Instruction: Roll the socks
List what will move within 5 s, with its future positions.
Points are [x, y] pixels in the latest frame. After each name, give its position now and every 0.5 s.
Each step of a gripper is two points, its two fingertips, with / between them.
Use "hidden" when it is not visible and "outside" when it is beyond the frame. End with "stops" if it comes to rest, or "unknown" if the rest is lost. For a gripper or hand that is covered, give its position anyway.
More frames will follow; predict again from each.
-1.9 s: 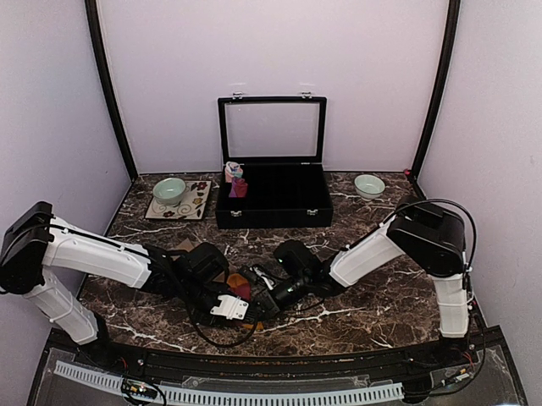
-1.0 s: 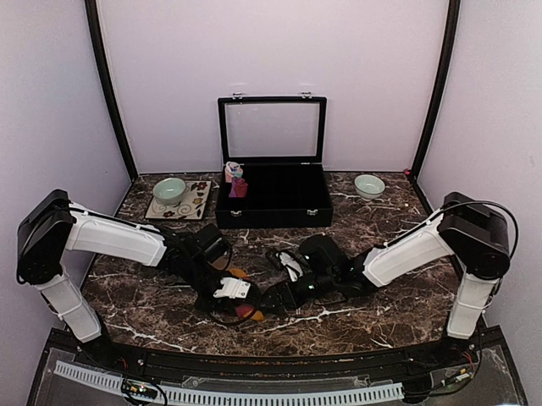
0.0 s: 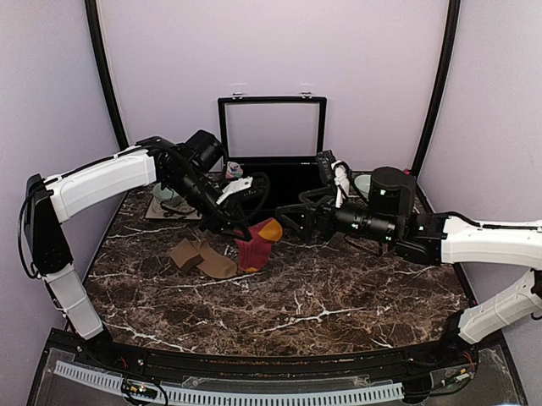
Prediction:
red sock with orange toe and cuff: [256, 244] [252, 259] [248, 258] [245, 259] [244, 260] [227, 244] [214, 243] [217, 236] [221, 231] [225, 227] [225, 241]
robot's left gripper: [251, 234]/[250, 238] [246, 240]/[244, 243] [241, 239]/[238, 242] [238, 242]/[235, 244] [237, 242]/[234, 244] [222, 188]/[214, 226] [206, 204]/[204, 234] [211, 214]/[210, 232] [210, 211]/[210, 219] [218, 210]/[218, 215] [222, 229]/[220, 233]
robot's right gripper: [278, 213]/[301, 198] [248, 232]/[257, 218] [239, 242]/[243, 234] [238, 243]/[244, 233] [244, 242]/[245, 241] [225, 226]/[227, 226] [210, 226]/[212, 225] [209, 223]/[211, 223] [209, 218]/[211, 219] [211, 205]/[223, 204] [223, 215]/[229, 210]

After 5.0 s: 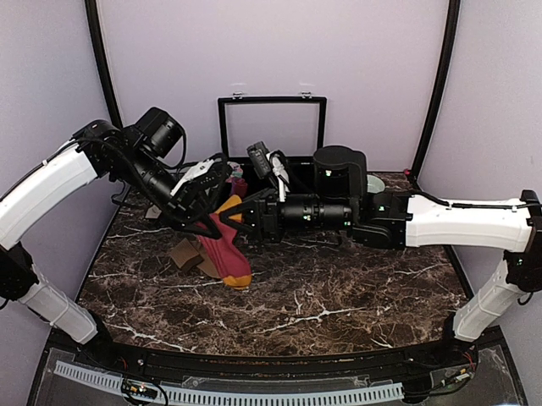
red sock with orange toe and cuff: [224, 243] [224, 240] [221, 233] [220, 223] [221, 211] [222, 215] [223, 231] [219, 238] [219, 238] [222, 233] [221, 232]
robot's left gripper: [221, 230]/[219, 234] [220, 233]/[217, 238] [217, 200]/[217, 219] [214, 201]/[215, 221] [210, 181]/[211, 188] [219, 188]/[219, 194] [224, 223]/[222, 227] [220, 238]/[216, 241] [219, 238]/[215, 241] [220, 234]/[217, 237] [223, 225]/[220, 229]
robot's right gripper: [222, 216]/[230, 210] [226, 218]/[227, 216] [223, 208]/[225, 208] [216, 202]/[218, 202] [216, 186]/[217, 187] [221, 183]/[235, 187] [227, 199]/[241, 193] [223, 215]/[226, 208] [221, 215]/[229, 199] [228, 198]/[244, 171] [216, 212]/[236, 194]

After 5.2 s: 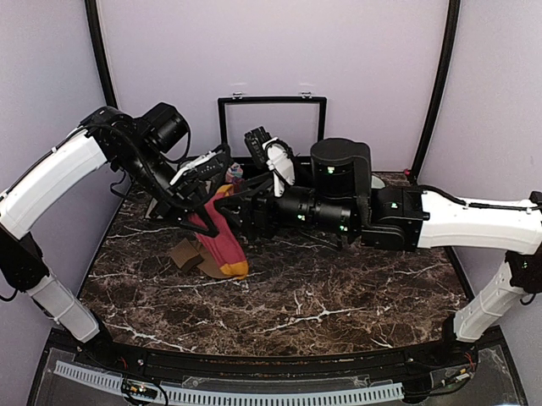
red sock with orange toe and cuff: [219, 233] [216, 233] [219, 229] [223, 210] [223, 210] [224, 219] [225, 229] [220, 237] [218, 240] [218, 241] [217, 248]
robot's left gripper: [219, 230]/[217, 233] [215, 232]/[212, 235] [216, 229]/[214, 233] [219, 201]/[219, 207] [214, 190]/[215, 201] [218, 195]/[218, 199] [228, 219]/[226, 222] [220, 237]/[216, 240] [218, 236]/[215, 238] [218, 238]/[215, 240] [220, 248]/[216, 249]
robot's right gripper: [216, 203]/[241, 186] [212, 205]/[225, 194] [219, 199]/[221, 198] [223, 188]/[225, 188] [222, 190]/[224, 191] [217, 186]/[235, 190] [224, 215]/[240, 199] [219, 211]/[228, 188] [241, 229]/[244, 185] [234, 232]/[231, 188] [223, 238]/[219, 197]

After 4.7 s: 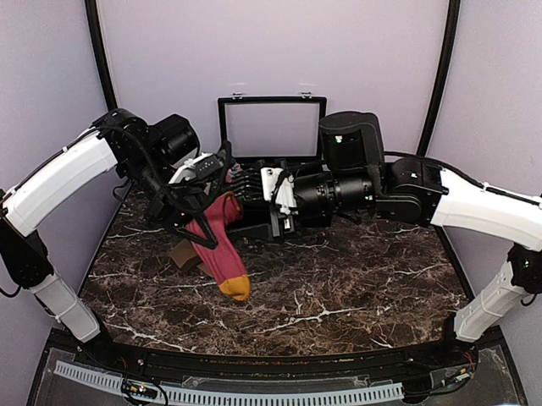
red sock with orange toe and cuff: [218, 244] [217, 251] [217, 258] [217, 257] [219, 245] [220, 228] [220, 206] [221, 211] [222, 252] [213, 264] [212, 267]
robot's left gripper: [219, 243]/[215, 245] [220, 250]/[216, 251] [220, 258]/[217, 260] [218, 263]/[215, 265] [222, 242]/[220, 246] [218, 213]/[217, 218] [214, 193]/[214, 198] [219, 199]/[219, 204] [221, 252]/[217, 256] [213, 260]/[209, 263] [213, 264]/[209, 267]
robot's right gripper: [228, 235]/[223, 193] [224, 233]/[221, 211] [226, 235]/[223, 220] [229, 239]/[227, 224] [231, 223]/[231, 219] [225, 214]/[227, 212] [222, 200]/[224, 200] [229, 193]/[247, 184] [253, 220]/[258, 183] [239, 246]/[237, 202] [229, 243]/[227, 209]

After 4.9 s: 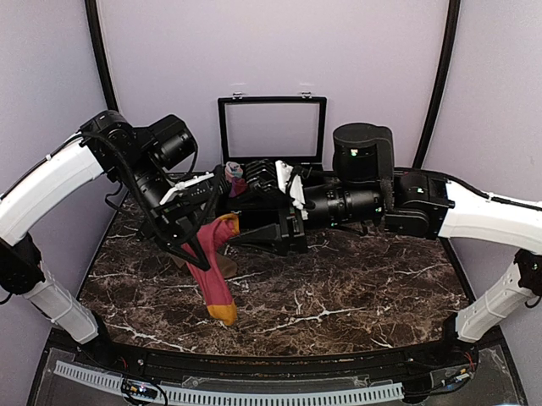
red sock with orange toe and cuff: [213, 266] [211, 267] [217, 247] [222, 219] [224, 200] [222, 217] [214, 263] [213, 269] [216, 260] [219, 236] [219, 227]
robot's left gripper: [213, 263]/[209, 266] [212, 264]/[209, 267] [219, 246]/[217, 250] [217, 207]/[217, 213] [210, 189]/[210, 194] [223, 213]/[222, 219] [214, 263]/[210, 266] [212, 267]/[208, 269] [214, 264]/[211, 267] [216, 225]/[214, 234] [210, 217]/[209, 223]
robot's right gripper: [230, 243]/[228, 207] [223, 240]/[222, 223] [226, 224]/[226, 221] [225, 204]/[227, 203] [219, 190]/[223, 192] [241, 185]/[266, 164] [250, 234]/[257, 189] [229, 253]/[231, 212] [225, 243]/[225, 240] [218, 214]/[220, 212] [212, 213]/[213, 212]

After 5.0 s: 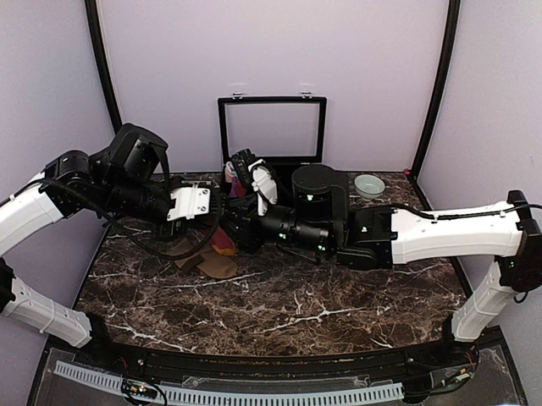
red sock with orange toe and cuff: [219, 228] [220, 224] [224, 236] [228, 238] [224, 240] [220, 245] [217, 249] [214, 254] [215, 251] [219, 236] [217, 220]
robot's left gripper: [210, 218]/[209, 224] [211, 213]/[211, 220] [223, 237]/[219, 242] [228, 234]/[226, 239] [219, 243]/[216, 247] [213, 246]/[209, 251] [210, 251]/[205, 255] [209, 258]/[205, 262] [210, 258]/[206, 262] [214, 226]/[213, 233] [208, 208]/[208, 215]
robot's right gripper: [212, 213]/[214, 211] [212, 213]/[223, 207] [252, 230]/[265, 174] [220, 234]/[245, 191] [223, 222]/[251, 184] [232, 238]/[251, 196] [233, 222]/[242, 188] [222, 237]/[228, 208] [218, 229]/[218, 225] [217, 213]/[219, 211] [214, 213]/[216, 213]

